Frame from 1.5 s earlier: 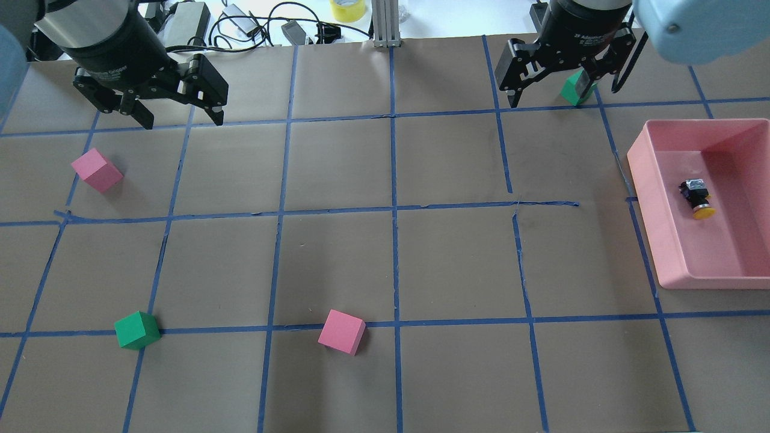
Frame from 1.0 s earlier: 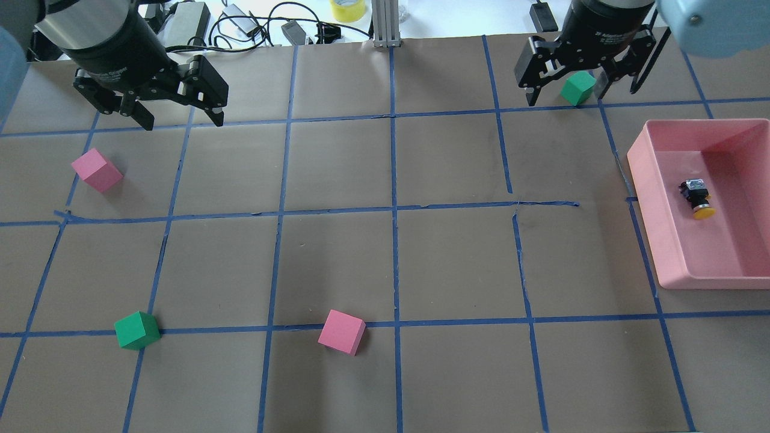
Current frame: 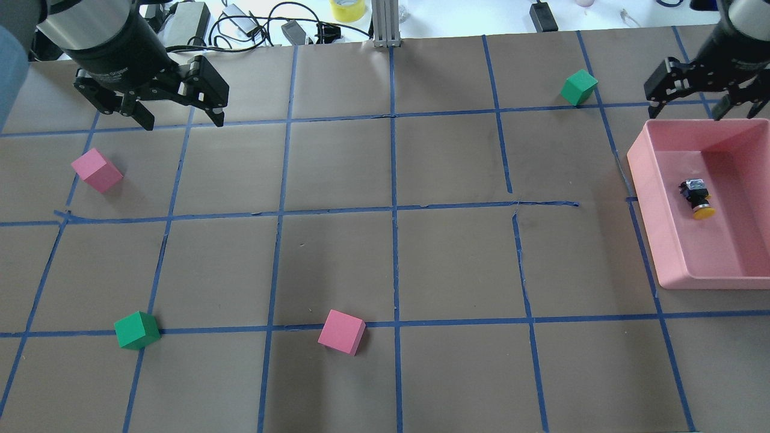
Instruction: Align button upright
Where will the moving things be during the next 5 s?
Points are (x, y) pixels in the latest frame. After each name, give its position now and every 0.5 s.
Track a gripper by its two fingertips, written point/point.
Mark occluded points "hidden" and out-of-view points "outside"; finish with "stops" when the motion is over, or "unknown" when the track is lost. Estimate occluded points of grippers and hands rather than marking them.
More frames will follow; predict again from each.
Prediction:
robot's right gripper: (655, 114)/(714, 116) (693, 132)/(752, 136) (703, 136)/(760, 139) (697, 139)/(750, 142) (687, 152)/(736, 151) (681, 162)/(727, 161) (680, 167)/(724, 166) (678, 173)/(722, 173) (679, 183)/(723, 184) (679, 184)/(722, 185) (688, 188)/(709, 188)

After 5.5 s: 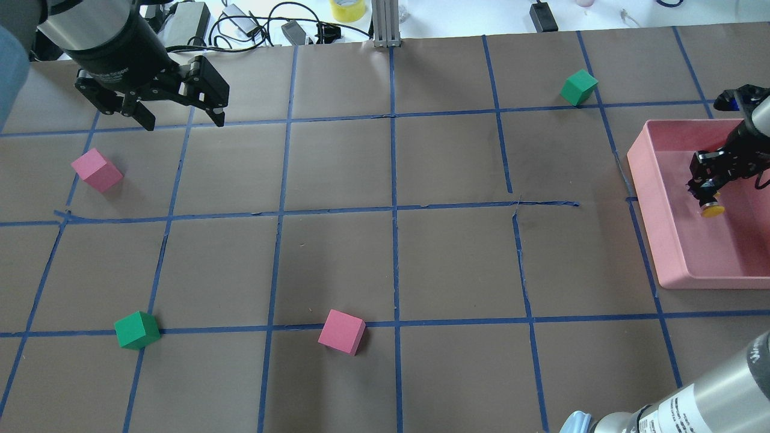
black push button with yellow cap: (706, 197) (713, 160) (629, 137) (515, 148) (428, 163) (391, 179) (386, 188) (383, 195) stops
robot's right gripper: (696, 186)/(715, 186) (706, 148)/(727, 147) (613, 115)/(634, 113) (493, 129)/(514, 129) (412, 150)/(431, 151) (381, 172)/(399, 172) (376, 181)/(394, 181) (375, 183)/(392, 184) (375, 185)/(393, 186) (365, 176)/(405, 177) (389, 151)/(435, 153)

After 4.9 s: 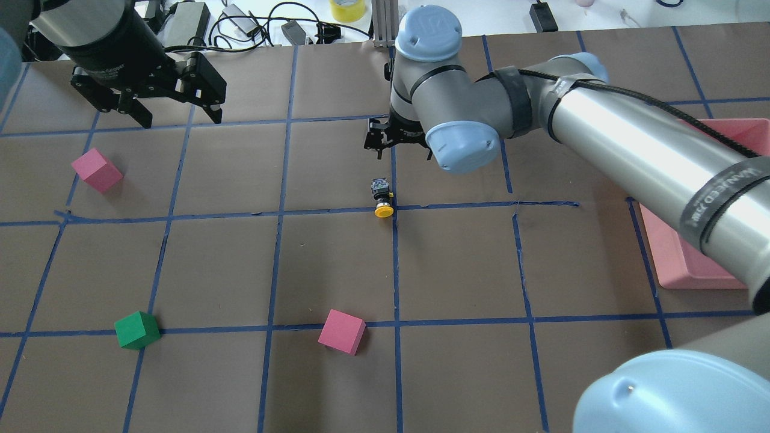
robot's left gripper: (153, 123)/(217, 118) (154, 126)/(219, 121) (161, 135)/(225, 129) (209, 157)/(265, 151) (275, 181)/(323, 174) (317, 196)/(361, 183) (341, 207)/(384, 197) (353, 210)/(394, 204) (358, 213)/(392, 208) (362, 210)/(382, 207) (362, 196)/(380, 194)
robot's right gripper: (382, 156)/(427, 157) (432, 141)/(484, 143) (453, 141)/(509, 141) (475, 135)/(535, 132) (478, 138)/(539, 135) (479, 144)/(540, 140) (500, 121)/(566, 115) (513, 105)/(580, 96) (522, 96)/(590, 88) (538, 93)/(608, 85) (538, 95)/(607, 88)

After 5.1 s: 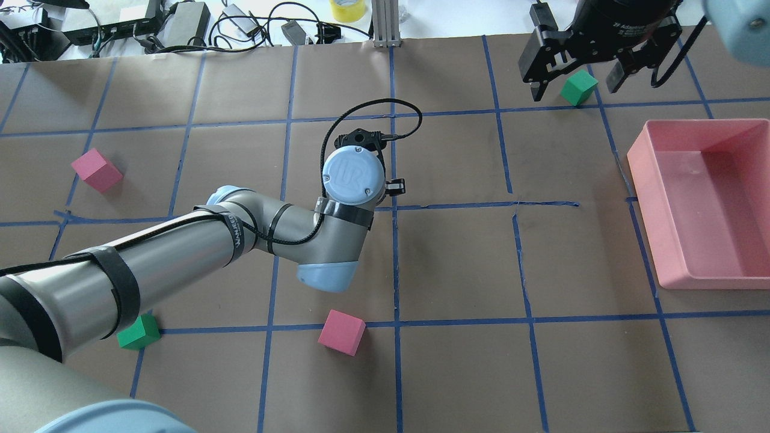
black push button with yellow cap: hidden (365, 166) (374, 170) (385, 174) (395, 179) stops
robot's left gripper: (362, 192)/(380, 190) (355, 177)/(372, 170) (378, 186)/(388, 170) (396, 180)/(400, 163) (400, 187)/(403, 171) (400, 193)/(403, 178) (399, 192)/(402, 176) (392, 195)/(398, 168) (371, 187)/(381, 148) (339, 151)/(358, 107) (276, 126)/(319, 87)

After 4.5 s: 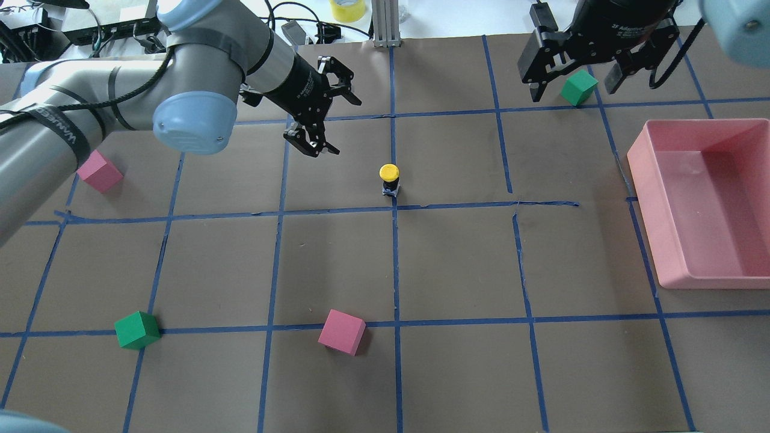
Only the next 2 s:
robot's left gripper: (337, 150)/(357, 106) (273, 125)/(317, 87) (211, 118)/(273, 112) (199, 128)/(261, 128) (197, 129)/(259, 130)

